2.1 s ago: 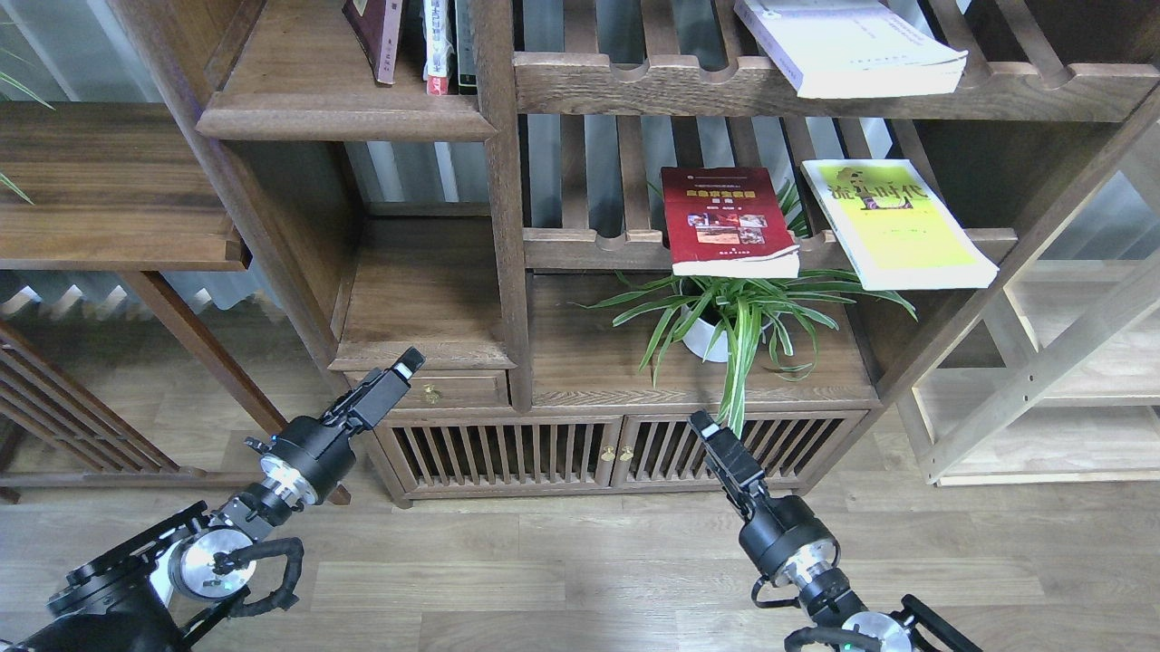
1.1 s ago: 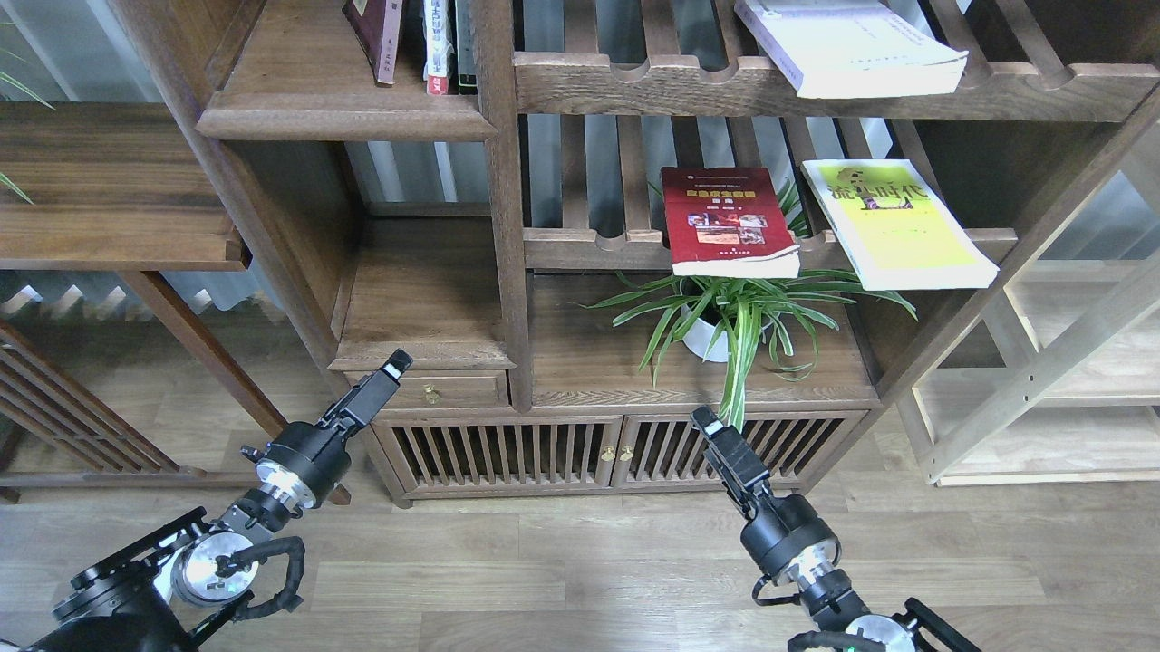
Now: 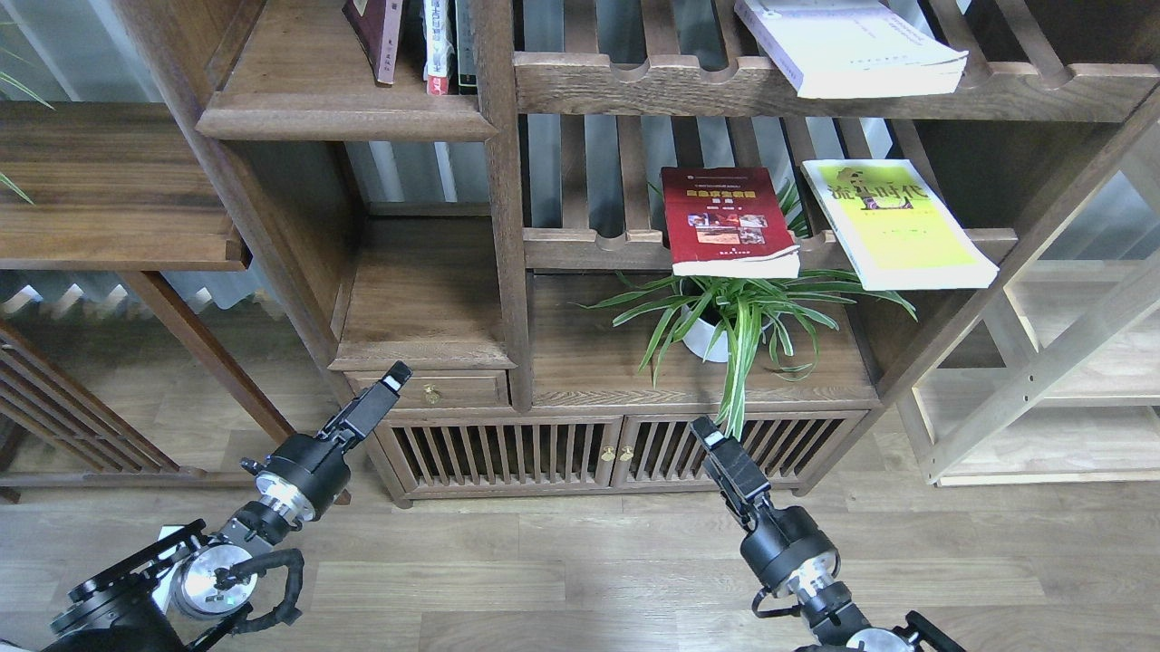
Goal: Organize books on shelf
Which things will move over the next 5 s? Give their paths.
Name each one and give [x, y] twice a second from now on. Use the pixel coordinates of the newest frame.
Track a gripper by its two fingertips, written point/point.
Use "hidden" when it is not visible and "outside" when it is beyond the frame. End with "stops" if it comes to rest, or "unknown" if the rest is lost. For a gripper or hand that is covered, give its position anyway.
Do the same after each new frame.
robot's left gripper: [369, 359]/[423, 411] [375, 368]/[429, 419] [375, 371]/[429, 422] [375, 377]/[428, 428] [373, 383]/[427, 433] [372, 395]/[426, 446] [368, 419]/[423, 468] [342, 412]/[403, 454] [337, 414]/[398, 456] [317, 411]/[382, 447] [309, 408]/[375, 445]
robot's right gripper: [740, 422]/[676, 463] [727, 432]/[663, 472] [723, 434]/[659, 475] [723, 436]/[659, 477] [721, 447]/[657, 487] [717, 451]/[653, 491] [736, 443]/[671, 479] [800, 410]/[729, 435] [842, 382]/[767, 401] [850, 348]/[775, 367] [908, 289]/[828, 303]

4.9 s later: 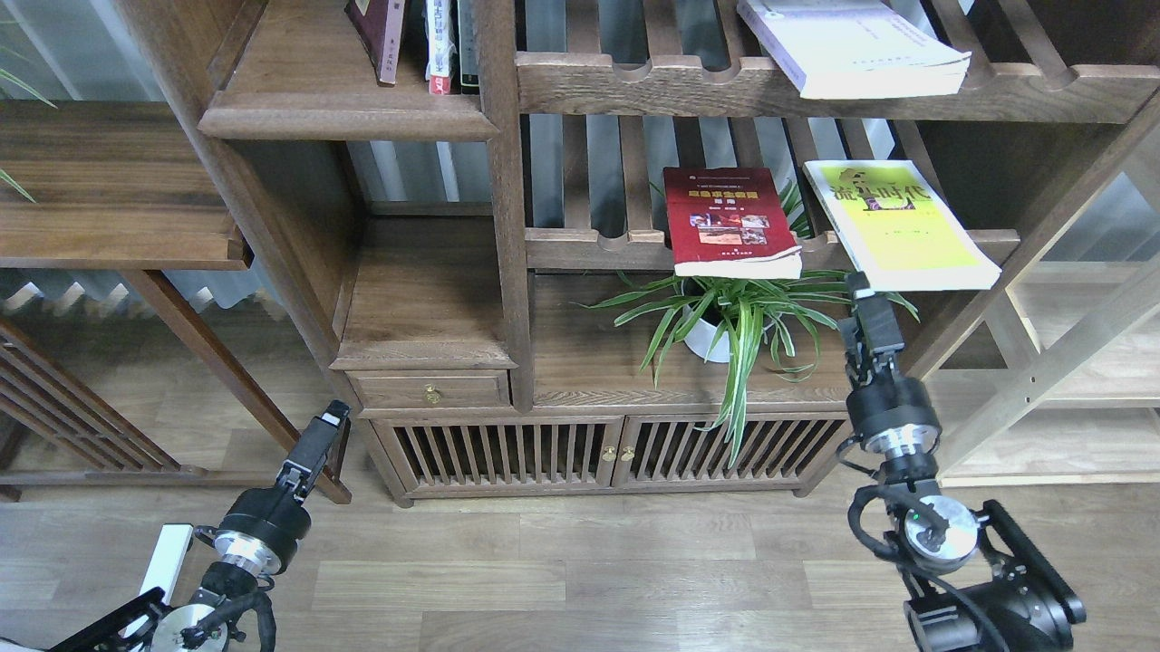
robot's left gripper: [309, 409]/[375, 446] [300, 406]/[367, 442] [285, 415]/[352, 452] [277, 429]/[344, 466] [269, 439]/[336, 477] [258, 444]/[325, 483] [247, 444]/[316, 482] [247, 444]/[316, 482] [240, 443]/[310, 480] stops
robot's right gripper: [898, 291]/[819, 306] [920, 280]/[840, 294] [919, 291]/[840, 304] [924, 288]/[846, 300] [942, 288]/[863, 298] [940, 284]/[862, 293] [945, 287]/[870, 296] [943, 276]/[872, 285] [934, 276]/[880, 283] [934, 275]/[891, 280] [928, 274]/[901, 277]

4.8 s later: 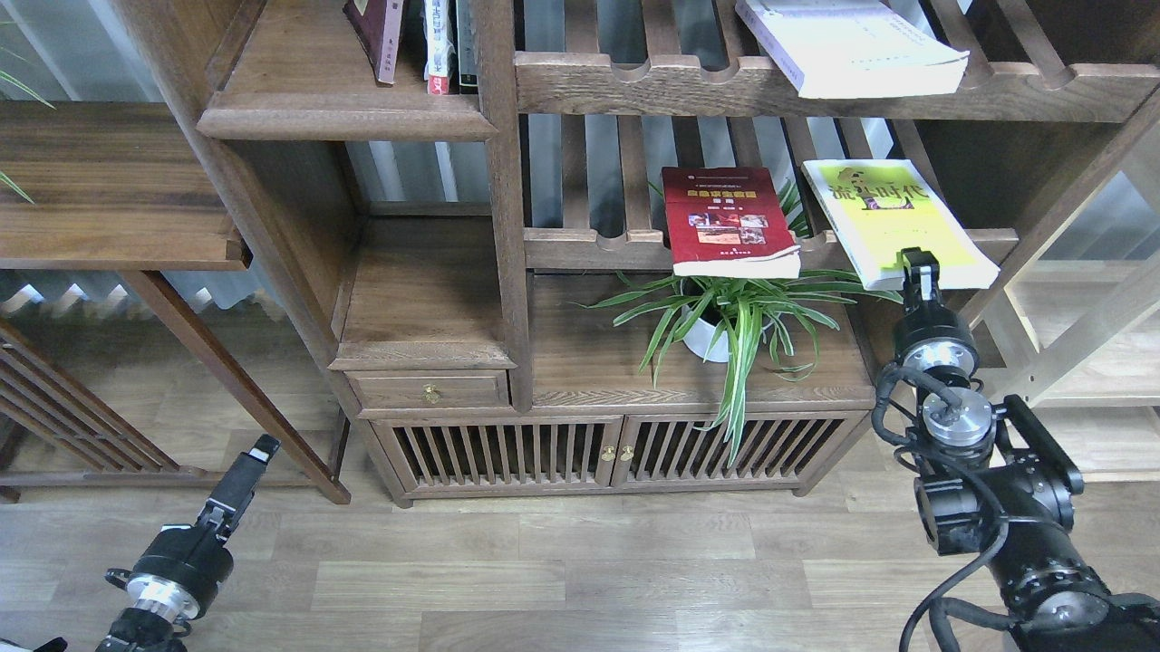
yellow-green book: [895, 223] [894, 224] [895, 222] [886, 233] [874, 262] [880, 298] [888, 360] [813, 434] [720, 487] [627, 521] [566, 548]
robot's left gripper: [237, 444]/[306, 482] [235, 440]/[305, 478] [237, 441]/[306, 478] [241, 440]/[311, 478] [246, 443]/[314, 482] [247, 450]/[315, 488] [249, 453]/[316, 492] [276, 494]/[338, 538] [317, 545]/[370, 598] [341, 564]/[393, 618] [418, 567]/[476, 615]
robot's right gripper: [928, 274]/[899, 278] [923, 278]/[899, 281] [911, 275]/[896, 277] [899, 296]/[893, 297] [885, 324]/[881, 325] [880, 380]/[877, 381] [896, 431]/[892, 431] [861, 498]/[858, 499] [753, 530]/[750, 531] [669, 565]/[666, 567] [618, 592]/[616, 594]

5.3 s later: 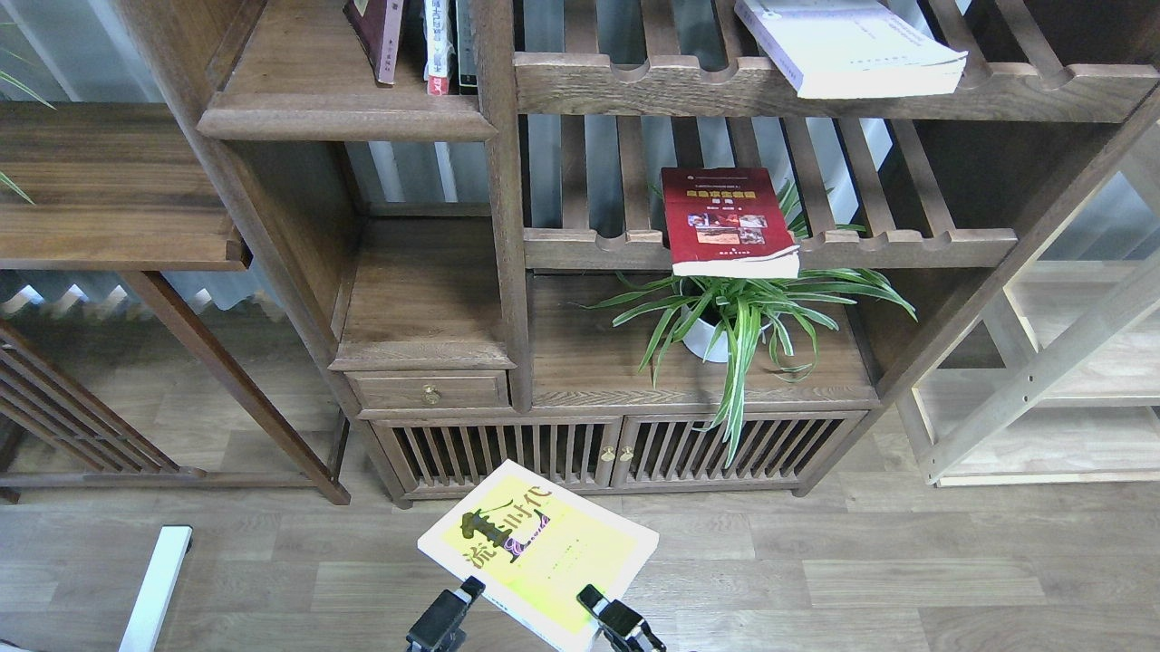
yellow-green book: [536, 554] [528, 568] [519, 584] [513, 594] [512, 593] [509, 596] [502, 602] [488, 602] [464, 612] [441, 621] [403, 620]
robot's left gripper: [446, 587]/[505, 635] [456, 603]/[514, 650] [457, 599]/[508, 642] [464, 607]/[503, 641] [474, 609]/[498, 628] [486, 617]/[495, 625] [489, 636]/[495, 641] [474, 636]/[478, 640] outside outside [401, 646]/[402, 647]
robot's right gripper: [595, 593]/[592, 596] [579, 616]/[576, 619] [573, 642]/[570, 645] [572, 643]/[569, 646] [572, 643]/[569, 646] [572, 643]/[569, 646] [577, 636]/[568, 647] [594, 625]/outside [614, 610]/outside [620, 608]/outside [646, 580]/[602, 626]

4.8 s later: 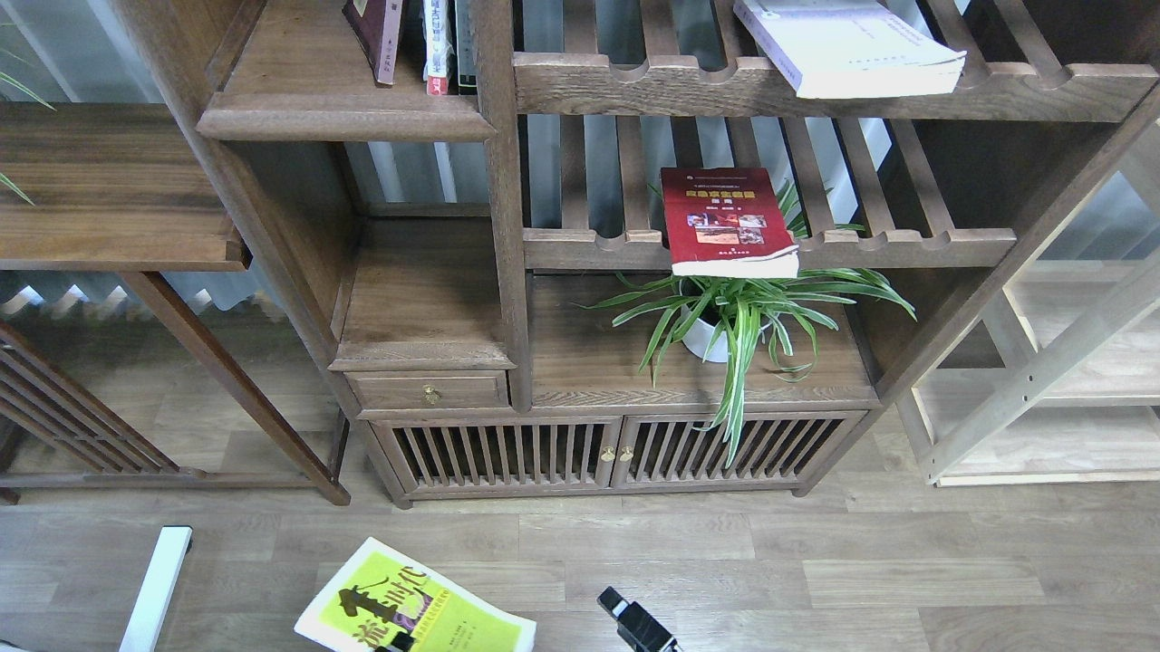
yellow-green book: [415, 621] [374, 611] [331, 599] [298, 587] [273, 590] [248, 592] [241, 552] [248, 482] [262, 437] [296, 420] [330, 403]
robot's left gripper: [416, 646]/[417, 647] [368, 643]/[370, 644] [312, 619]/[314, 620] [292, 611]/[294, 613] [282, 608]/[282, 608] [261, 611]/[261, 611] [238, 554]/[238, 554] [230, 480]/[230, 480] [268, 459]/[268, 459] [321, 440]/[321, 440] [325, 431]/[325, 431]
robot's right gripper: [640, 589]/[596, 636] [651, 569]/[606, 614] [670, 553]/[626, 594] [678, 547]/[632, 587] [679, 546]/[632, 585] [679, 546]/[633, 585] [678, 545]/[632, 585] [692, 548]/[646, 586] [704, 545]/[658, 582] [710, 547]/[664, 583] [711, 528]/[665, 564]

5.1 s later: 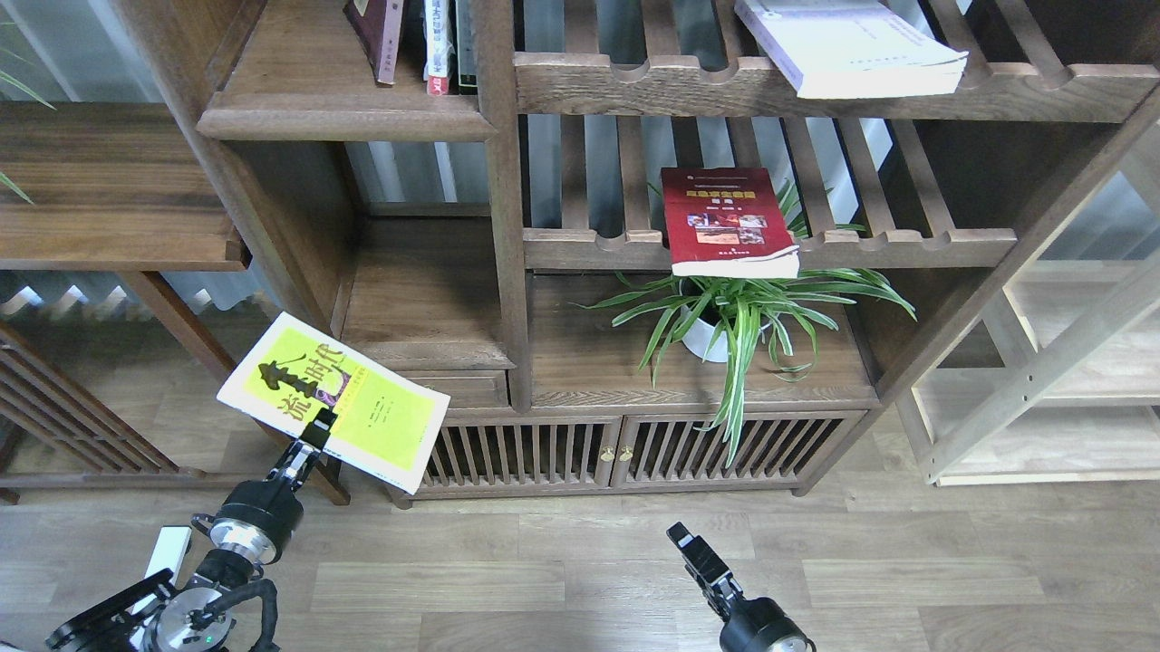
yellow-green book: [335, 400] [299, 422] [315, 404] [347, 410] [366, 405] [377, 413] [308, 420] [235, 408] [181, 366] [150, 307] [114, 214]
robot's left gripper: [333, 422]/[333, 422] [298, 437]/[298, 437] [319, 422]/[319, 422] [339, 478]/[339, 478] [339, 455]/[339, 455] [424, 433]/[424, 433] [308, 436]/[308, 436] [239, 435]/[239, 435] [179, 381]/[179, 381] [154, 338]/[154, 338] [109, 234]/[109, 234]

